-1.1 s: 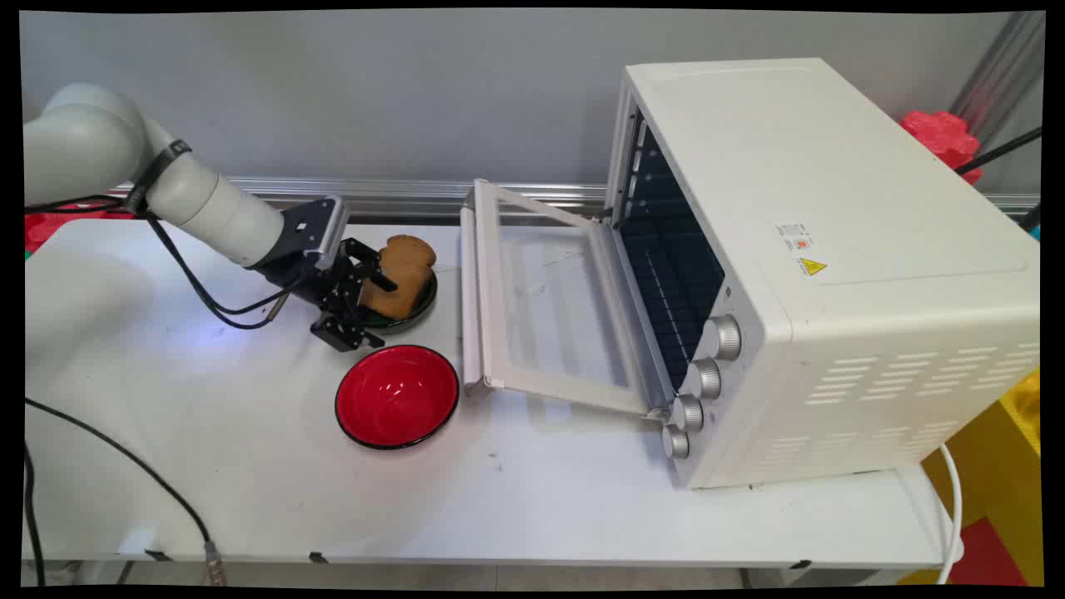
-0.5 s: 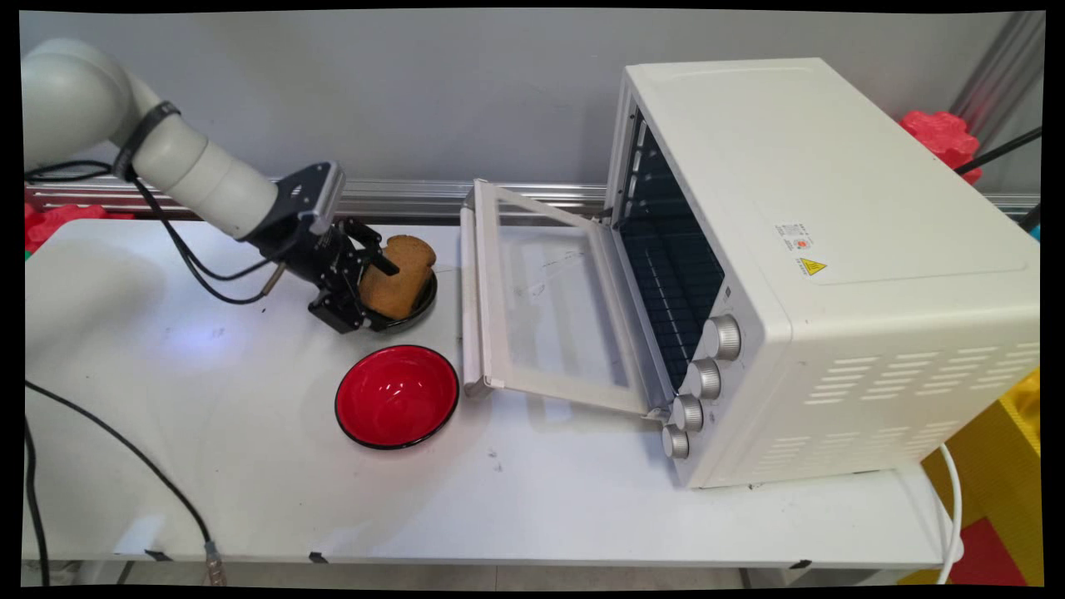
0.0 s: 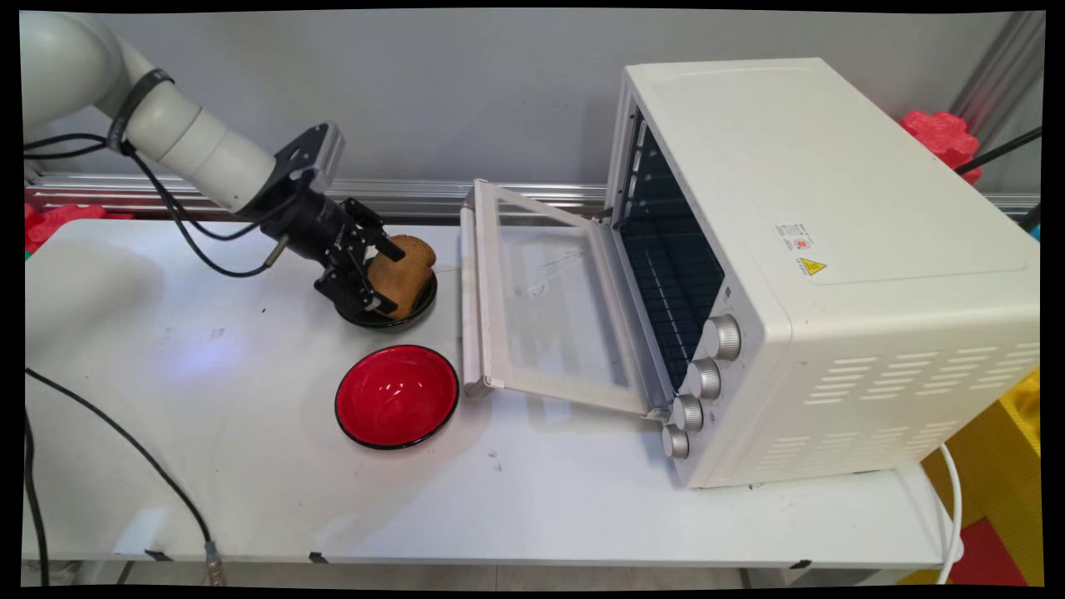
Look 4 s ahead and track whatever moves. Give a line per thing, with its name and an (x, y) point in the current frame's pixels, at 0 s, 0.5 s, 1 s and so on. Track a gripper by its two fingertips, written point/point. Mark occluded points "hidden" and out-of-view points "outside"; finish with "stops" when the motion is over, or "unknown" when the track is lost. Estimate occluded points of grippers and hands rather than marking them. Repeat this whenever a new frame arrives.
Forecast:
white oven door with glass window: (548, 301) (548, 301) (548, 301) (548, 301) (548, 301) (548, 301) (548, 299) (554, 290) (562, 281)
black robot gripper: (403, 255)/(394, 308) (411, 256)/(403, 304) (418, 270)/(413, 301) (426, 283)/(422, 301) (434, 296)/(431, 301) (454, 308)/(451, 313) (474, 311)/(471, 316) (492, 291)/(488, 296) (504, 273)/(501, 278)

